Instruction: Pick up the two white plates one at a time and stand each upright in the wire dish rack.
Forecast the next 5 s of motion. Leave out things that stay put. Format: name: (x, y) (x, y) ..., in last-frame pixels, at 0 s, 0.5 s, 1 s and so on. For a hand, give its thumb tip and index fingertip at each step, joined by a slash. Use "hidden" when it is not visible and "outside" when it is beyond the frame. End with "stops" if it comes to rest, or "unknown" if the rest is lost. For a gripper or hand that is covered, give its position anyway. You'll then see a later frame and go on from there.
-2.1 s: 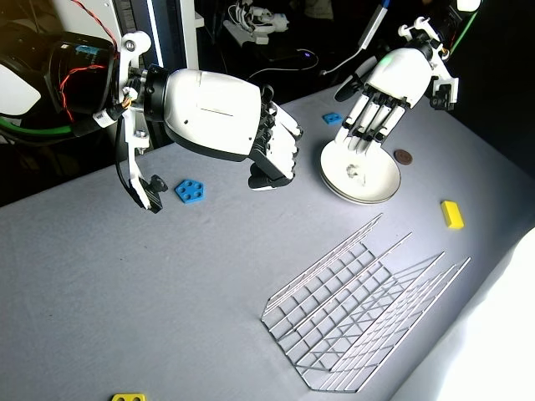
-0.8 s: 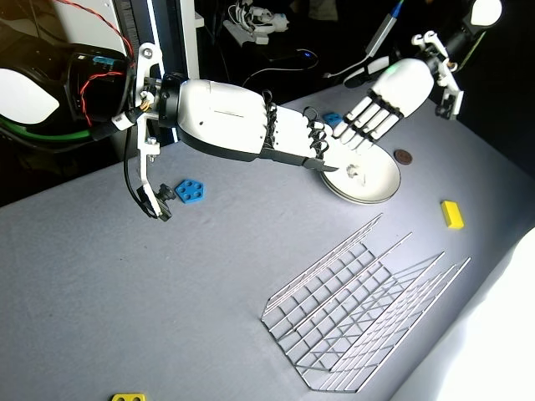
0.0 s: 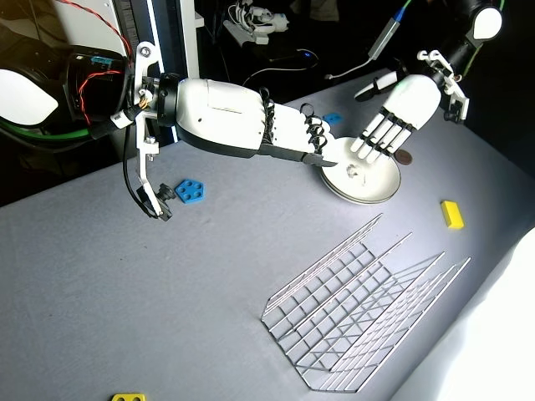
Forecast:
white plate: (360, 170) (360, 170) (360, 170) (357, 170) (350, 170) stops
left robot hand: (242, 140)/(331, 139) (242, 141)/(332, 139) (241, 141)/(331, 138) (242, 143)/(331, 139) (248, 144)/(335, 140) (269, 179)/(347, 153) (289, 197)/(359, 165) (300, 193)/(360, 169) (308, 192)/(357, 172) (317, 191)/(354, 175) (320, 186)/(353, 173)
right robot hand: (356, 99)/(352, 150) (360, 103)/(358, 155) (360, 104)/(357, 155) (355, 106)/(351, 156) (341, 110)/(339, 157) (333, 113)/(334, 156) (332, 113)/(334, 156) (332, 113)/(334, 156) (333, 113)/(335, 156) (333, 114)/(336, 156) (345, 105)/(354, 148)

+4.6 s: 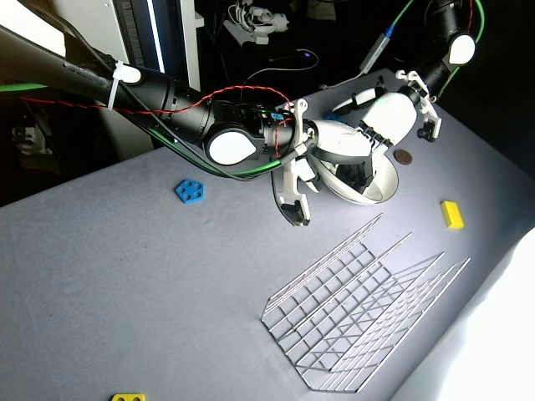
white plate: (345, 171) (346, 169) (348, 166) (356, 161) (374, 153) (395, 142) (399, 162) (390, 203) (384, 248) (381, 277) (374, 301)
left robot hand: (318, 191)/(354, 175) (320, 185)/(353, 172) (329, 173)/(360, 163) (342, 156)/(371, 151) (358, 144)/(388, 139) (378, 137)/(410, 128) (381, 149)/(418, 143) (373, 175)/(416, 175) (370, 217)/(412, 228) (372, 245)/(409, 264) (368, 270)/(402, 288)
right robot hand: (334, 114)/(336, 156) (348, 103)/(359, 145) (361, 91)/(379, 137) (373, 85)/(392, 137) (378, 84)/(396, 139) (380, 86)/(398, 140) (376, 95)/(392, 148) (368, 110)/(380, 161) (365, 116)/(378, 167) (368, 118)/(381, 169) (369, 119)/(381, 170)

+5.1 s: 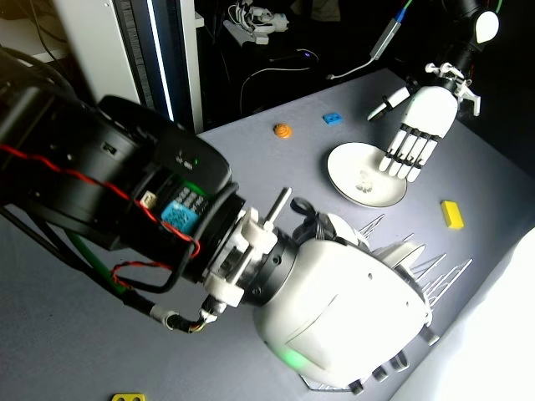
white plate: (372, 306) (364, 317) (362, 327) (362, 333) stops
white plate: (367, 175) (367, 175) (367, 175) (367, 175) (367, 175) hidden (381, 175) stops
wire dish rack: (359, 312) (359, 312) (361, 314) (364, 320) stops
left robot hand: (366, 275)/(400, 294) (359, 287)/(391, 303) (364, 292)/(393, 316) (374, 284)/(422, 341) (393, 255)/(452, 338) (370, 229)/(482, 244) (326, 197)/(440, 167) (310, 183)/(405, 145) (323, 187)/(404, 156) (334, 193)/(403, 167) (342, 195)/(406, 171)

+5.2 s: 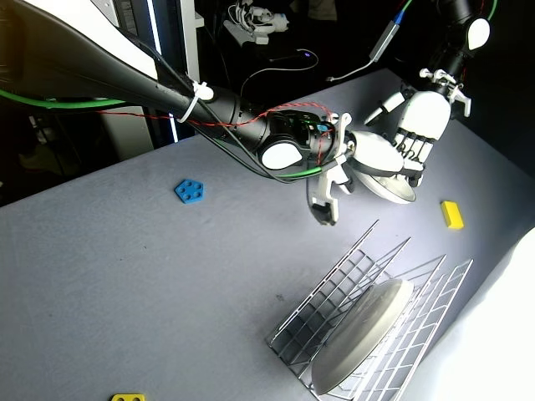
white plate: (381, 175) (380, 175) (379, 177) (380, 179) (381, 182) (383, 184) (387, 182) (393, 185) (397, 192) (396, 205) (388, 227)
left robot hand: (352, 192)/(408, 169) (355, 187)/(388, 179) (353, 185)/(381, 179) (358, 182)/(386, 178) (364, 178)/(390, 177) (369, 175)/(395, 175) (375, 171)/(401, 173) (382, 171)/(408, 175) (387, 174)/(413, 181) (386, 184)/(414, 193) (381, 205)/(409, 217)
right robot hand: (365, 124)/(381, 173) (366, 124)/(384, 173) (369, 124)/(390, 175) (377, 119)/(398, 171) (385, 115)/(407, 168) (393, 111)/(415, 165) (392, 112)/(414, 165) (392, 113)/(414, 165) (391, 115)/(413, 166) stops

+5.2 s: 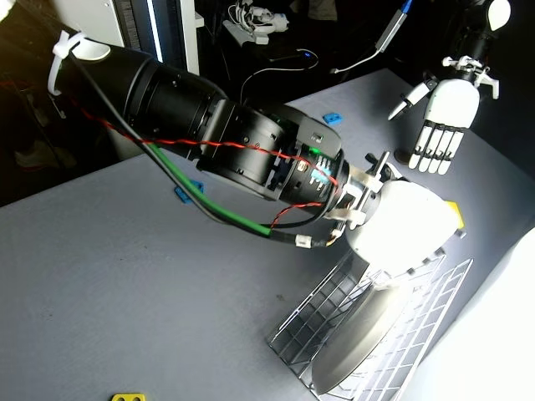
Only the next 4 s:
left robot hand: (379, 213)/(406, 226) (376, 219)/(401, 232) (374, 220)/(399, 235) (371, 217)/(404, 236) (369, 209)/(420, 235) (370, 197)/(445, 231) (335, 191)/(418, 212) (300, 184)/(392, 193) (279, 180)/(376, 182)
right robot hand: (389, 119)/(411, 167) (389, 119)/(411, 167) (389, 119)/(411, 167) (388, 119)/(411, 168) (388, 120)/(411, 168) (389, 120)/(411, 169) (383, 116)/(404, 167) (377, 112)/(397, 165) (373, 109)/(393, 164)

